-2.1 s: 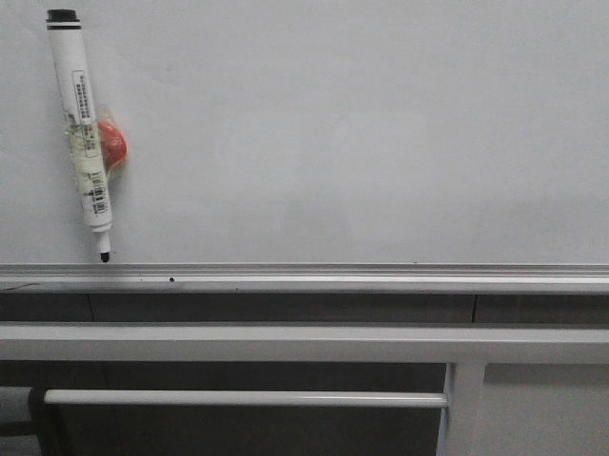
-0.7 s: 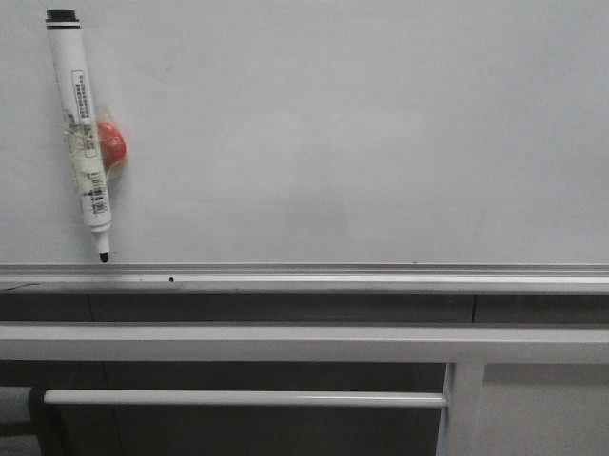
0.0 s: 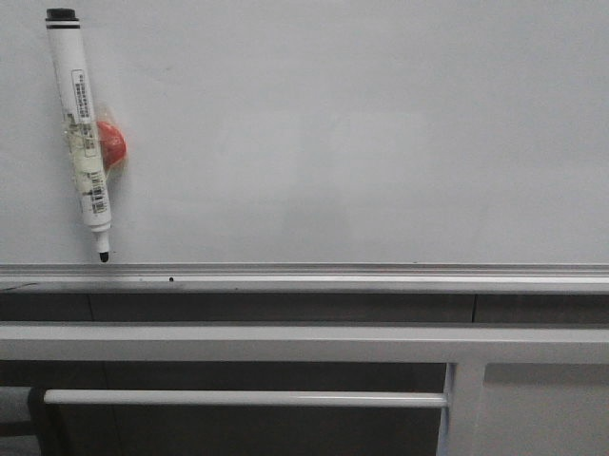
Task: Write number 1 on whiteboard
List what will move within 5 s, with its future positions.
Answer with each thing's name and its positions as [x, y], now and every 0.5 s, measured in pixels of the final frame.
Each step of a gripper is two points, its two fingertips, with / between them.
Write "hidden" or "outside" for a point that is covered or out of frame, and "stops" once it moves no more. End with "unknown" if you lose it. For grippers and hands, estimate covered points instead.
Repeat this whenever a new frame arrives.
left gripper: outside outside outside outside outside outside outside outside [95, 258]/[55, 251] [129, 214]/[94, 207] [141, 192]/[110, 188]

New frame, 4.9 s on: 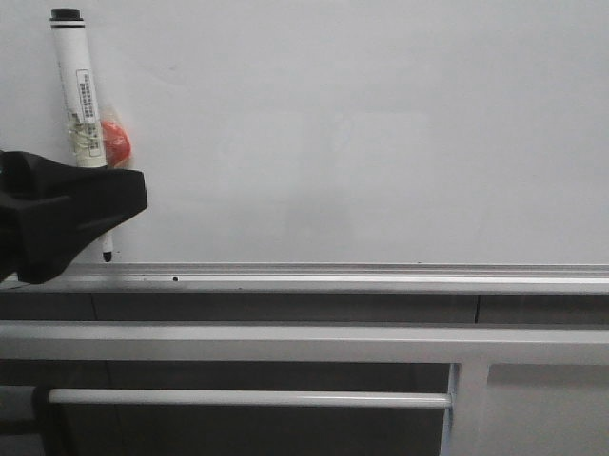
white marker with red magnet: [88, 133] [89, 140] [157, 196] [227, 255] [289, 256] [273, 299] [298, 234] [312, 200] [312, 201] [328, 154] [356, 75]
left gripper: [144, 190]/[110, 186] [130, 198]/[108, 194] [188, 276]/[164, 259] [237, 349]/[211, 312] [274, 348]/[251, 302] [231, 375]/[213, 324] [257, 313]/[241, 263] [273, 283]/[258, 230] [272, 282]/[258, 230] [217, 240]/[203, 188] [124, 172]/[112, 118]
right gripper: outside outside outside outside outside [552, 199]/[514, 133] [427, 181]/[424, 137] [345, 215]/[397, 124] [340, 190]/[361, 151] [367, 127]/[375, 113] [416, 38]/[423, 32]

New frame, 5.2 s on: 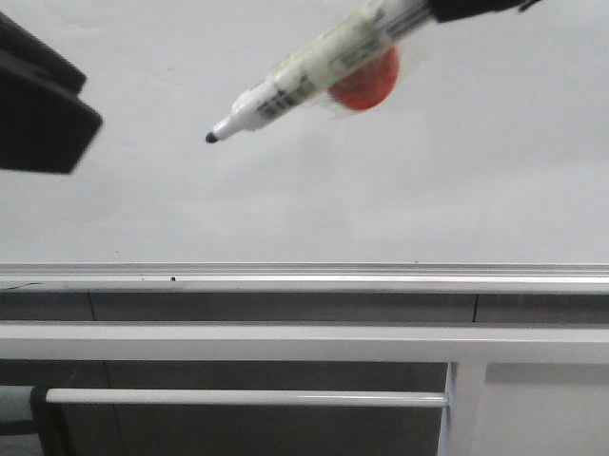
white marker with red magnet: [366, 43] [478, 23] [533, 36] [529, 21] [514, 16] [499, 39] [472, 101] [462, 140] [437, 160] [374, 181] [332, 145]
left gripper: [88, 144]/[76, 90] outside outside outside outside outside outside outside [142, 193]/[129, 143] [207, 235]/[189, 139] [200, 219]/[186, 117]
right gripper: [436, 2]/[442, 0] outside [607, 21]/[607, 6] outside [575, 2]/[582, 0] [552, 27]/[559, 22] [515, 89]/[520, 74] [504, 127]/[510, 109] [500, 136]/[509, 115] [429, 151]/[440, 130] [383, 105]/[393, 85]

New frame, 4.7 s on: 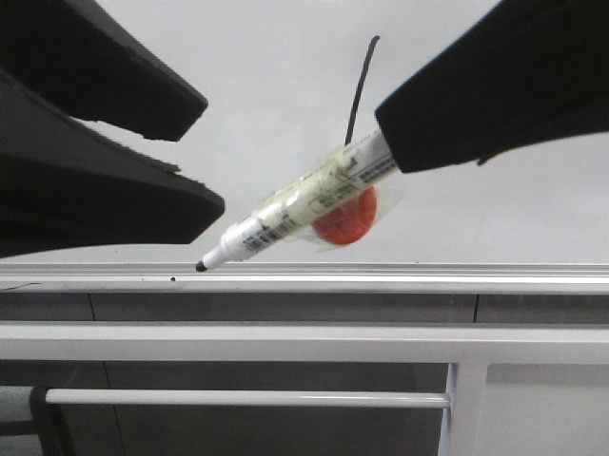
white marker with red magnet: [343, 178] [325, 123] [308, 109] [302, 107] [302, 107] [302, 105] [292, 97] [277, 86] [246, 64] [142, 51] [62, 26]
left gripper: [209, 220]/[194, 119] [193, 218]/[181, 116] [192, 217]/[181, 115] [197, 214]/[187, 109] [214, 223]/[205, 114] [227, 218]/[218, 114] [224, 207]/[213, 120] [209, 192]/[196, 130] [189, 168]/[172, 128] [118, 165]/[90, 135] [63, 153]/[39, 128]
right gripper: [390, 144]/[402, 123] [378, 79]/[387, 60] [367, 54]/[377, 37] [363, 49]/[373, 32] [363, 49]/[373, 32] [363, 46]/[373, 29] outside outside outside outside outside

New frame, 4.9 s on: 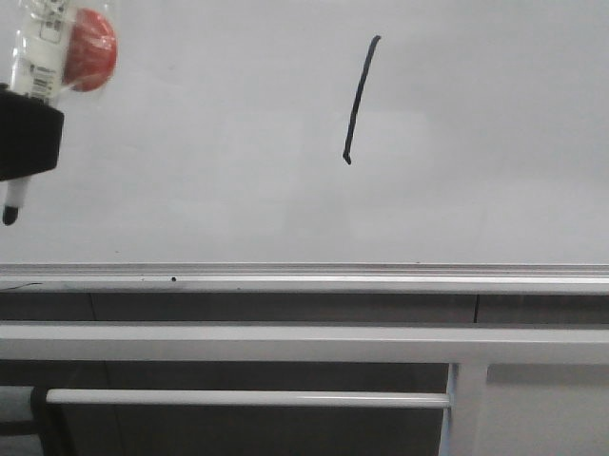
white marker with red magnet: [55, 19] [91, 55] [103, 106] [114, 131] [97, 146] [89, 154] stops
left gripper: [59, 140]/[24, 119] [80, 207]/[102, 163] [143, 247]/[114, 201] [175, 252]/[128, 214] [174, 252]/[120, 223] [173, 246]/[115, 225] [174, 246]/[122, 226] [175, 247]/[130, 226] [156, 254]/[116, 222] [100, 301]/[88, 227] [69, 335]/[81, 262]

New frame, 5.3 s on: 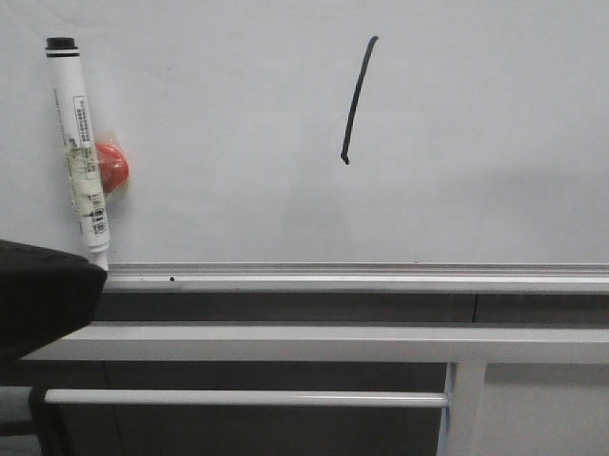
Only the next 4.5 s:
left gripper: [98, 294]/[84, 277] [122, 257]/[105, 241] [156, 133]/[124, 112] outside outside outside outside outside outside outside

